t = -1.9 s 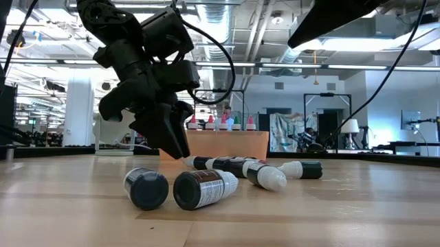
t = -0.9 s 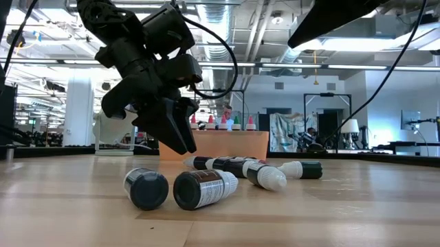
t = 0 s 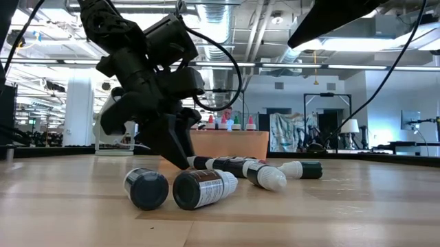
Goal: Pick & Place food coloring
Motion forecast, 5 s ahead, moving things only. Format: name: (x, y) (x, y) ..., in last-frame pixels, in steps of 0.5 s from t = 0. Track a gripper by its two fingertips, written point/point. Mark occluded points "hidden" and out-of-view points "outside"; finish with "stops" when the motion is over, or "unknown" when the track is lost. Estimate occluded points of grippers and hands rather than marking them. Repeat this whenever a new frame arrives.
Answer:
dark red-label food coloring bottle: (199, 163) (177, 157) (155, 145) (157, 116) (146, 116) (116, 133) (85, 152) (91, 155) (97, 158) stops
robot's left gripper: (192, 168)/(186, 170) (188, 167)/(185, 168) (145, 145)/(141, 146) (153, 108)/(150, 110) (148, 115)/(144, 117) (81, 128)/(74, 128) (80, 142)/(70, 142) (92, 130)/(76, 131) (122, 60)/(113, 58) (83, 55)/(73, 46) (70, 21)/(58, 13)
robot's right gripper: (291, 46)/(290, 46) (291, 46)/(290, 46) (290, 46)/(289, 47) (289, 46)/(289, 47) (289, 46)/(289, 47) (281, 49)/(281, 50) (283, 51)/(283, 53) (283, 51)/(283, 53) (271, 38)/(272, 42) (148, 44)/(154, 51) (96, 77)/(105, 82)

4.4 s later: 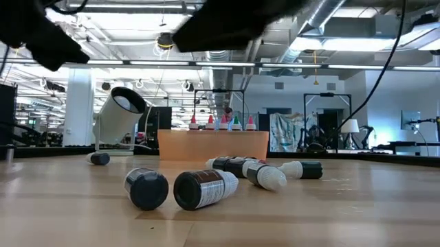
dark red-label food coloring bottle: (98, 158) (98, 158) (98, 158) (98, 158) (98, 158) (98, 158) (98, 158) (99, 158) (100, 159) (102, 159) (108, 159)
robot's left gripper: (88, 58)/(80, 49) (72, 22)/(59, 13) (55, 2)/outside (47, 82)/(32, 79) (71, 134)/(65, 137) (77, 155)/(72, 158) (87, 159)/(82, 161) (90, 161)/(86, 162) (89, 159)/(85, 159) (92, 156)/(88, 156) (107, 164)/(100, 166)
robot's right gripper: (171, 43)/(176, 49) (105, 75)/(114, 80) (86, 112)/(96, 114) (103, 128)/(112, 128) (102, 125)/(110, 125) (124, 69)/(131, 70) (168, 75)/(172, 73) (184, 79)/(186, 76) (198, 81)/(199, 78) stops

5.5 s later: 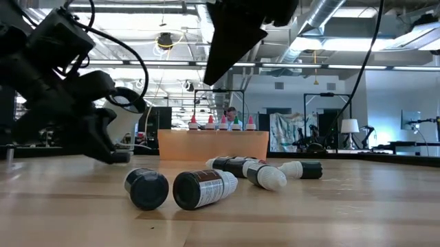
dark red-label food coloring bottle: (116, 158) (175, 100) (173, 109) hidden hidden hidden hidden hidden hidden hidden hidden
dark green food coloring bottle: (300, 170) (300, 170) (300, 170) (300, 170) (300, 170) (300, 170) (303, 171) (308, 172) (300, 168) (254, 85) (247, 109)
robot's left gripper: (117, 160)/(114, 161) (176, 102)/(177, 103) (178, 110)/(180, 112) (180, 98)/(175, 94) (152, 65)/(134, 57) (130, 63)/(114, 59) (131, 66)/(115, 63) (130, 69)/(114, 67) stops
robot's right gripper: (210, 83)/(211, 78) (245, 79)/(245, 72) (249, 78)/(250, 70) (290, 65)/(290, 58) (320, 56)/(319, 58) (293, 109)/(289, 111) (293, 148)/(288, 146) (299, 179)/(293, 175) (289, 173)/(288, 171) (243, 87)/(246, 87) (238, 110)/(242, 110)

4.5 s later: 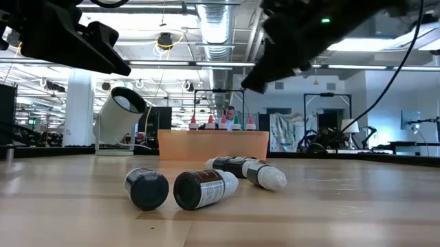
dark green food coloring bottle: (254, 85) (247, 109) hidden hidden hidden hidden hidden hidden hidden hidden hidden
black food coloring bottle: (146, 188) (146, 188) (146, 188) (146, 188) (148, 188) (153, 187) (157, 186) (163, 168) (170, 139) (183, 84) (186, 108)
brown-label food coloring bottle: (205, 189) (205, 189) (205, 189) (205, 189) (208, 188) (212, 188) (217, 187) (224, 187) (233, 186) stops
robot's left gripper: (129, 72)/(112, 70) (129, 71)/(113, 68) (129, 71)/(113, 69) (129, 71)/(113, 69) (132, 98)/(90, 94) (163, 142)/(104, 141) (180, 198)/(129, 210) (178, 205)/(165, 210) (178, 168)/(172, 172) (184, 83)/(185, 88) (189, 111)/(190, 114)
robot's right gripper: (243, 87)/(246, 87) (238, 110)/(242, 110) (239, 123)/(242, 123) (237, 124)/(246, 123) (244, 101)/(247, 100) (275, 94)/(273, 94) (272, 96)/(271, 96) stops

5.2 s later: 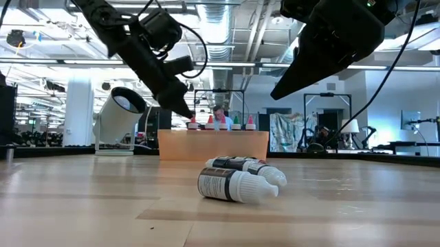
orange-label food coloring bottle: (254, 163) (254, 163) (254, 163) (254, 163) (254, 163) (254, 163) (254, 163) (254, 163) (254, 163) (248, 154) (223, 113)
robot's left gripper: (190, 115)/(191, 117) (194, 111)/(197, 113) (197, 107)/(201, 109) (208, 106)/(207, 102) (183, 114)/(174, 109) (150, 118)/(136, 118) (159, 117)/(148, 118) stops
robot's right gripper: (273, 98)/(273, 98) (272, 98)/(272, 98) (272, 98)/(272, 98) (253, 92)/(256, 93) (252, 89)/(252, 94) (243, 135)/(248, 136) (244, 157)/(251, 157) (248, 163)/(253, 161) (250, 168)/(253, 167) (247, 164)/(250, 163) (221, 113)/(224, 111)

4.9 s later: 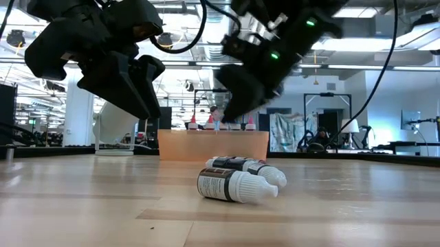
orange-label food coloring bottle: (223, 116) (223, 102) (229, 111) (229, 111) hidden hidden hidden hidden hidden hidden hidden
dark white-capped food coloring bottle: (228, 167) (228, 167) (228, 167) (228, 167) (228, 167) (228, 167) (216, 166) (202, 166) (198, 165) (196, 165) (202, 157)
maroon food coloring bottle: (242, 164) (242, 164) (242, 164) (242, 164) (242, 164) (242, 164) (252, 165) (259, 166) stops
robot's left gripper: (159, 117)/(148, 118) (159, 117)/(148, 118) (159, 117)/(148, 118) (159, 117)/(148, 118) (159, 117)/(149, 118) (211, 123)/(202, 126) (236, 158)/(232, 166) (227, 168)/(223, 176) (205, 164)/(200, 171) (204, 167)/(199, 172) (205, 165)/(202, 169)
robot's right gripper: (224, 122)/(227, 121) (222, 105)/(226, 104) (227, 114)/(232, 113) (227, 114)/(232, 113) (223, 115)/(233, 113) (233, 102)/(239, 100) (298, 64)/(301, 63) (316, 40)/(319, 40) (313, 42)/(316, 42) stops

